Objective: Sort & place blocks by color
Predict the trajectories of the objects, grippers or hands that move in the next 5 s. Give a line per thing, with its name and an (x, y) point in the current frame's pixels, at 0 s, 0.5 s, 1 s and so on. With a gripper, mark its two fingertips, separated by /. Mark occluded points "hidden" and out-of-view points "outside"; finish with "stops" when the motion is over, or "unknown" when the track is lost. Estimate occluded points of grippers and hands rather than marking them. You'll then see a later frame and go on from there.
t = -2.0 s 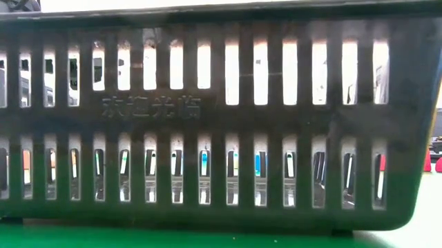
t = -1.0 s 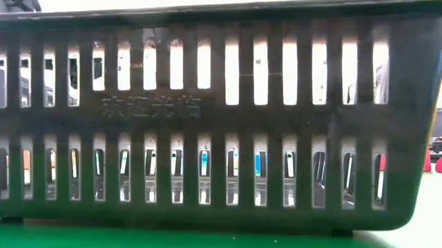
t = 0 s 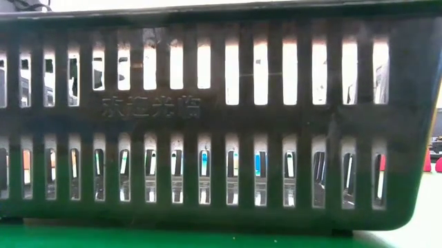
left gripper: outside outside outside outside outside outside outside (121, 103)/(152, 103) (107, 106)/(138, 106) (104, 107)/(135, 107) (115, 107)/(146, 107)

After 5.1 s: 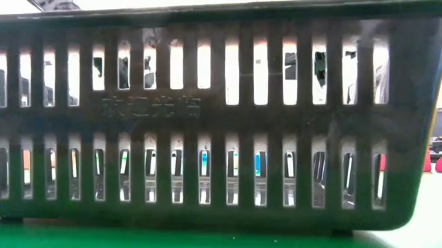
left gripper: (117, 107)/(148, 107) (77, 114)/(114, 114) (44, 122)/(85, 122) (37, 133)/(79, 133) (31, 147)/(70, 147) (32, 154)/(64, 154) (57, 137)/(85, 137) (93, 114)/(121, 114) outside outside outside

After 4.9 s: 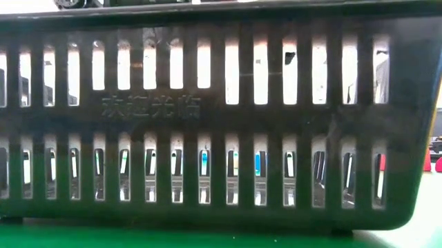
left gripper: outside outside outside outside outside (180, 79)/(204, 76) (173, 100)/(200, 100) (173, 106)/(200, 106) (172, 107)/(200, 107) stops

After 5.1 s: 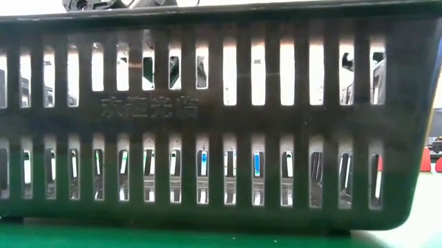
blue item: (258, 163) (258, 163) (258, 163) (258, 163) (258, 163) (258, 163) (258, 163) (253, 150) (239, 118) (235, 108) (235, 105)
left gripper: (169, 107)/(197, 107) (131, 113)/(158, 113) (114, 118)/(142, 118) (114, 121)/(142, 121) (114, 121)/(142, 121) (114, 121)/(142, 121) (114, 121)/(142, 121) (114, 121)/(142, 121) (116, 121)/(143, 121) (136, 117)/(163, 117) (155, 114)/(183, 114)
right gripper: outside outside (265, 122)/(301, 125) (256, 141)/(293, 145) (250, 155)/(283, 157) (249, 160)/(274, 161) (249, 161)/(270, 162) (243, 148)/(264, 150) (230, 118)/(250, 119) (227, 109)/(247, 110) (227, 106)/(246, 107)

